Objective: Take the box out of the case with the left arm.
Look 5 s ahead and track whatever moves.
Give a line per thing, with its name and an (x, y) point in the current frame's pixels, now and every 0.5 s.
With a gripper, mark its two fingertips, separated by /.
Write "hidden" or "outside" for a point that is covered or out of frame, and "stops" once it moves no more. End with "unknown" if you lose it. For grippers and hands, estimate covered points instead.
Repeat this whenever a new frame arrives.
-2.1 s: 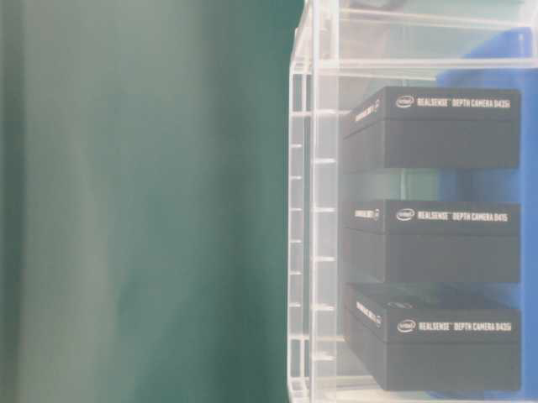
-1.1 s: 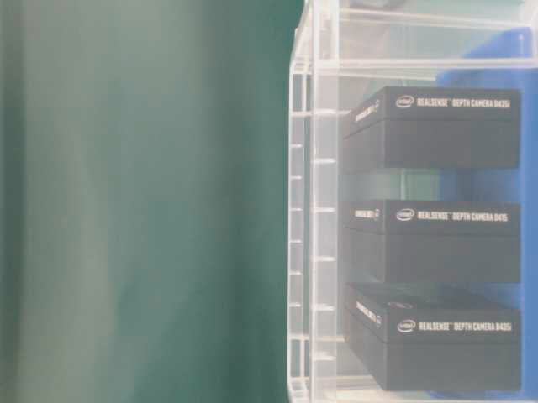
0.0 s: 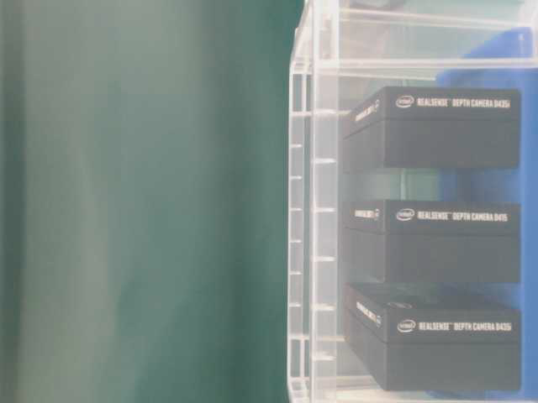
black gripper with teal tape: outside outside (190, 309)/(200, 394) (211, 221)/(221, 308) (224, 188)/(234, 276) (231, 189)/(240, 277) (239, 190)/(247, 279) (252, 186)/(263, 273) (306, 201)/(315, 285) (342, 200)/(348, 285) (367, 198)/(370, 283)

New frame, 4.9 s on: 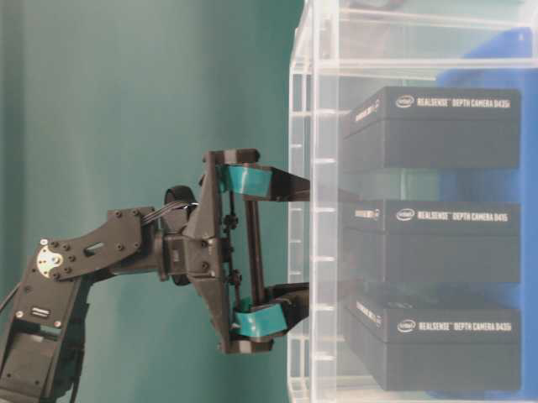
black RealSense D415 box: (432, 241) (432, 241) (431, 239) (431, 237) (416, 236) (330, 239) (244, 242) (172, 245) stops
black gripper with teal tape: (361, 198)/(365, 283) (387, 196)/(390, 284) (387, 196)/(389, 281) (386, 196)/(388, 278) (372, 196)/(373, 277) (289, 198)/(291, 279) (206, 200)/(208, 282) (136, 202)/(140, 285) stops

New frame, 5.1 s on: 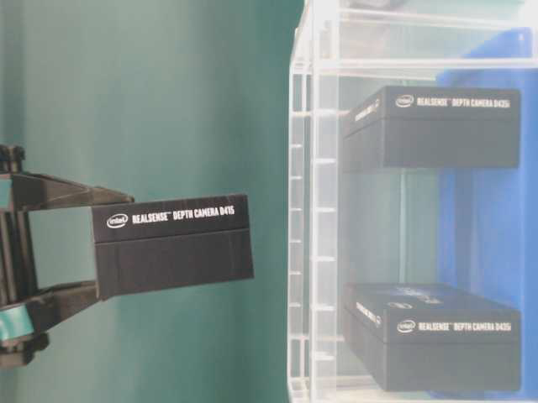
black RealSense D415 box: (172, 246) (120, 286) (260, 314) (402, 341) (514, 324) (522, 315) (524, 295) (522, 268) (521, 251) stops
black gripper with teal tape: (134, 200)/(137, 285) (87, 204)/(95, 356) (204, 230)/(212, 376) (324, 256)/(332, 395) (486, 238)/(494, 376) (500, 235)/(506, 369) (475, 218)/(489, 352) (423, 193)/(450, 329) (352, 184)/(384, 321) (261, 222)/(286, 349) (219, 306)/(240, 401)

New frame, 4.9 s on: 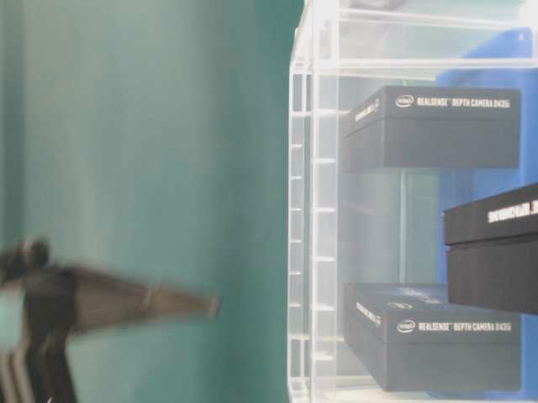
black gripper with teal tape: (219, 306)/(240, 401) outside outside outside outside outside (223, 324)/(230, 401) (232, 310)/(239, 394) (247, 288)/(252, 378) (250, 283)/(255, 375) (273, 293)/(277, 385)

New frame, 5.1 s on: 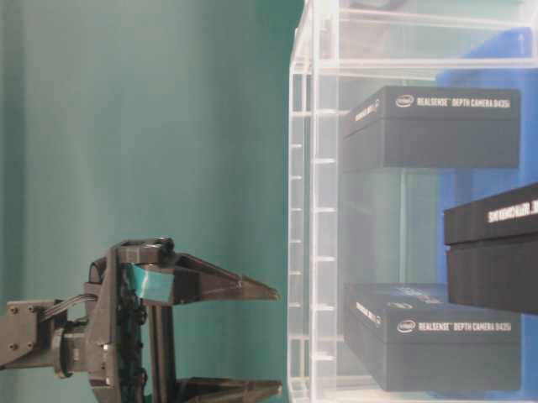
black RealSense D435i box: (432, 338) (432, 338) (432, 338) (432, 337) (431, 336) (420, 336) (351, 340) (246, 344) (159, 347) stops
black gripper with teal tape: (278, 296)/(282, 387) (322, 290)/(324, 383) (365, 285)/(366, 378) (391, 284)/(391, 374) (390, 289)/(390, 371) (377, 292)/(378, 371) (311, 295)/(312, 376) (214, 299)/(216, 381) (135, 302)/(137, 386) stops

